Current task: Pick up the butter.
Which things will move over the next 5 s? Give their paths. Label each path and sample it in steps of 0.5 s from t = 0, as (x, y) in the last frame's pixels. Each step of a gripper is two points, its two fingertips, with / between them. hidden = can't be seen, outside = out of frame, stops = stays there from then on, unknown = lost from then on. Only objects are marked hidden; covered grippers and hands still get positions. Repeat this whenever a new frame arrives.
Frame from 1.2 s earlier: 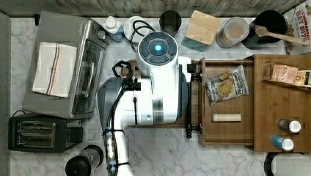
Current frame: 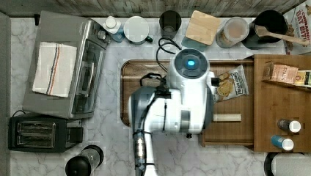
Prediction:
gripper: (179, 96)/(176, 93) (221, 95)/(218, 88) (241, 115)/(240, 94) (239, 118)/(238, 95) (239, 126)/(237, 104) (240, 128)/(240, 107) (235, 127)/(234, 107) (231, 127)/(232, 107) (230, 120)/(232, 108) (230, 115)/(231, 110) (232, 118)/(232, 114)

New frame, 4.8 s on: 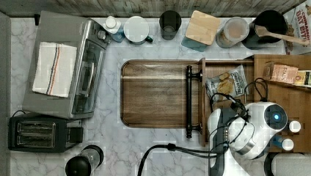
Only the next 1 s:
gripper: (231, 117)/(231, 113) (237, 115)/(237, 110) (244, 119)/(244, 114)

